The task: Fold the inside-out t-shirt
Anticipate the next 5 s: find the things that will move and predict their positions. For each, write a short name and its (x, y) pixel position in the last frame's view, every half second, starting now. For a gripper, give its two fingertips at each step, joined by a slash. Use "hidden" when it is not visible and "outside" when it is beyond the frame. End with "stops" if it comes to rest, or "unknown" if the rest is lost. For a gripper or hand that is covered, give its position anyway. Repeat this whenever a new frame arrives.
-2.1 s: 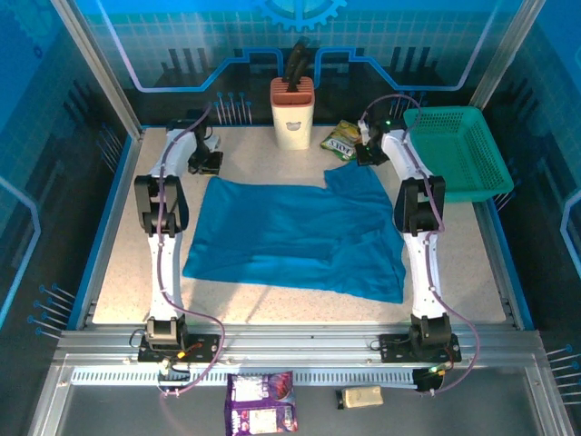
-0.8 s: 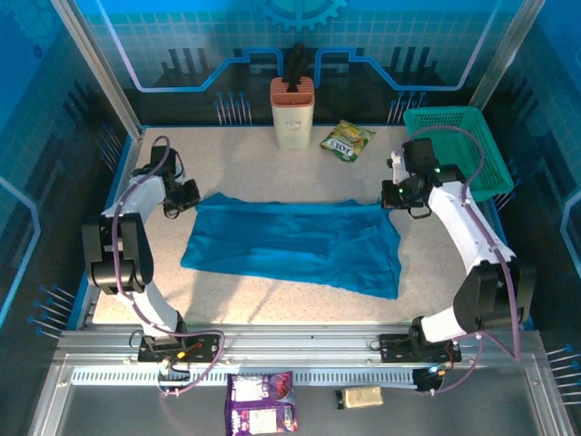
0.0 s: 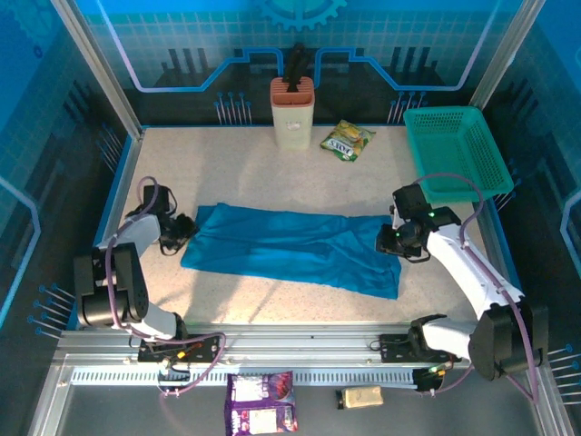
blue t-shirt: (296, 248) (296, 248) (296, 248) (296, 248) (295, 248) (295, 246) (297, 243) (299, 241) (301, 239) (302, 239) (306, 241)
robot's left gripper: (189, 238)/(195, 233) (204, 206)/(214, 201) (228, 207)/(236, 209) (220, 203)/(229, 206) (218, 204)/(223, 205) (213, 195)/(213, 195) (195, 181)/(200, 181) (221, 185)/(227, 184) (220, 201)/(226, 199) (202, 204)/(208, 202) (197, 213)/(204, 211)
robot's right gripper: (381, 247)/(390, 249) (344, 232)/(354, 232) (337, 233)/(348, 233) (339, 244)/(351, 245) (346, 250)/(358, 250) (350, 248)/(361, 249) (351, 247)/(362, 248) (350, 244)/(361, 245) (331, 242)/(341, 245) (336, 247)/(347, 250) (343, 250)/(354, 252)

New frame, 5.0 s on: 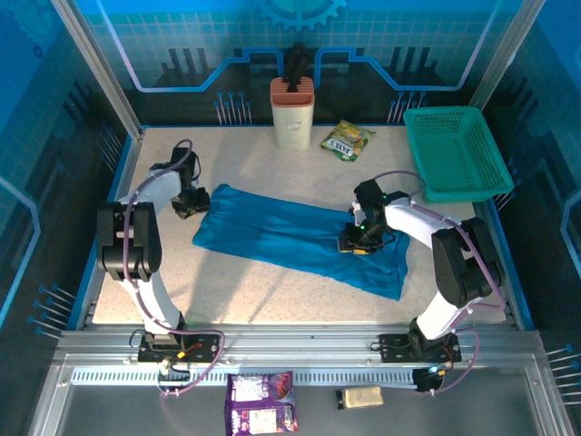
robot's left gripper: (197, 214)/(204, 212) (223, 211)/(225, 210) (209, 217)/(211, 217) (204, 220)/(208, 218) (225, 191)/(228, 189) (229, 190)/(233, 188) (225, 199)/(228, 197) (215, 204)/(218, 203) (223, 187)/(227, 185) (256, 192)/(260, 190) (281, 213)/(285, 211)
robot's right gripper: (343, 250)/(354, 252) (337, 246)/(348, 248) (352, 234)/(363, 237) (361, 229)/(372, 232) (357, 223)/(368, 226) (358, 225)/(369, 228) (359, 225)/(369, 228) (359, 226)/(370, 230) (358, 221)/(369, 223) (357, 214)/(368, 215) (358, 216)/(368, 217)

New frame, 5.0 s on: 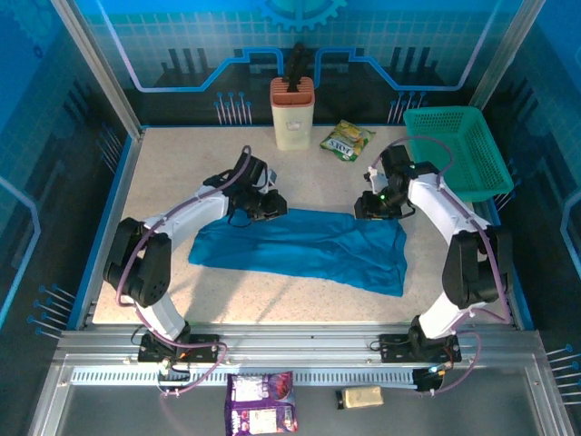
robot's left gripper: (281, 213)/(285, 212) (284, 224)/(289, 222) (285, 226)/(290, 224) (297, 221)/(302, 220) (348, 232)/(352, 232) (342, 256)/(346, 257) (343, 246)/(347, 246) (356, 239)/(361, 238) (354, 259)/(358, 259) (349, 263)/(353, 263) (337, 251)/(342, 250)
robot's right gripper: (358, 217)/(368, 217) (355, 228)/(364, 228) (353, 236)/(353, 236) (342, 250)/(350, 250) (372, 248)/(381, 251) (371, 248)/(381, 253) (368, 263)/(377, 269) (361, 262)/(371, 269) (388, 227)/(395, 234) (394, 223)/(400, 229) (395, 221)/(395, 221)

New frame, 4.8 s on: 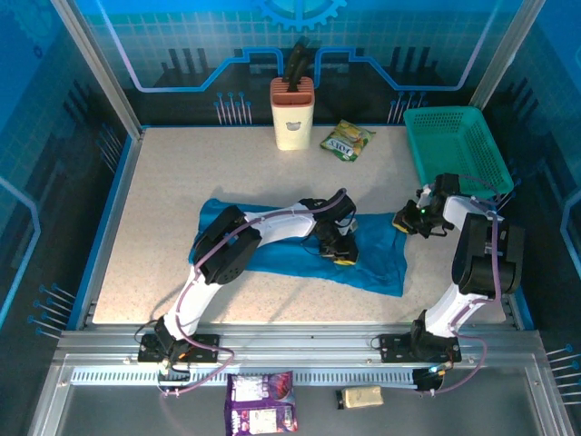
blue t-shirt: (303, 246) (303, 246) (303, 246) (303, 246) (303, 246) (302, 242) (297, 237) (289, 238) (284, 238) (291, 234) (292, 236)
robot's left gripper: (348, 263)/(353, 262) (292, 228)/(296, 226) (272, 236)/(275, 235) (273, 235)/(277, 233) (258, 207)/(261, 205) (243, 218)/(246, 216) (236, 241)/(239, 239) (245, 269)/(249, 266) (260, 281)/(265, 277) (257, 274)/(264, 270) (256, 286)/(263, 284)
robot's right gripper: (394, 224)/(395, 225) (396, 220)/(396, 220) (399, 222)/(399, 222) (397, 219)/(402, 222) (357, 230)/(368, 233) (347, 262)/(359, 266) (339, 225)/(351, 229) (313, 195)/(324, 198) (303, 180)/(314, 182) (314, 172)/(325, 173) (306, 201)/(318, 200)

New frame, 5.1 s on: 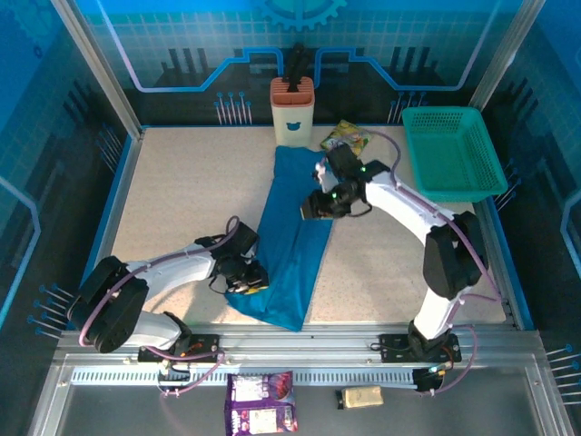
blue t-shirt: (292, 236) (302, 236) (310, 234) (310, 235) (310, 235) (310, 235) (310, 234) (311, 232) (311, 229) (311, 215) (311, 198)
robot's left gripper: (258, 289)/(265, 286) (275, 297)/(284, 295) (277, 294)/(285, 292) (269, 311)/(278, 309) (265, 306)/(273, 304) (262, 311)/(272, 310) (267, 317)/(274, 316) (271, 313)/(272, 313) (272, 305)/(273, 305) (279, 236)/(279, 236) (280, 169)/(280, 169)
robot's right gripper: (305, 217)/(318, 217) (319, 246)/(331, 248) (325, 240)/(337, 241) (328, 299)/(342, 298) (340, 319)/(354, 319) (340, 320)/(353, 320) (341, 320)/(352, 321) (346, 317)/(346, 317) (346, 307)/(346, 307) (348, 237)/(348, 237) (343, 173)/(343, 173)

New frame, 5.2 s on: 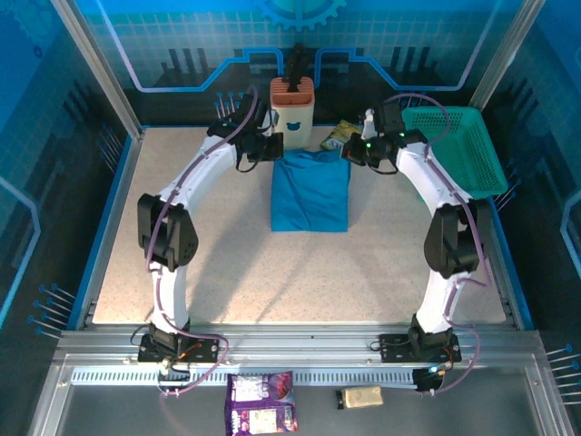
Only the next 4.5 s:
blue t-shirt: (310, 191) (311, 185) (311, 186) (310, 189) (307, 194) (307, 194) (313, 211) (327, 235) (327, 236) (321, 241)
robot's left gripper: (279, 153)/(279, 153) (275, 141)/(285, 140) (302, 165)/(306, 164) (291, 199)/(296, 198) (292, 235)/(298, 233) (254, 221)/(260, 217) (258, 210)/(265, 207) (284, 220)/(290, 219) (281, 249)/(287, 248) (274, 261)/(281, 259)
robot's right gripper: (343, 156)/(343, 156) (336, 139)/(344, 143) (310, 178)/(319, 181) (332, 211)/(340, 215) (302, 222)/(311, 224) (282, 221)/(290, 223) (305, 260)/(315, 261) (364, 259)/(374, 263) (327, 236)/(337, 238) (291, 225)/(300, 227)

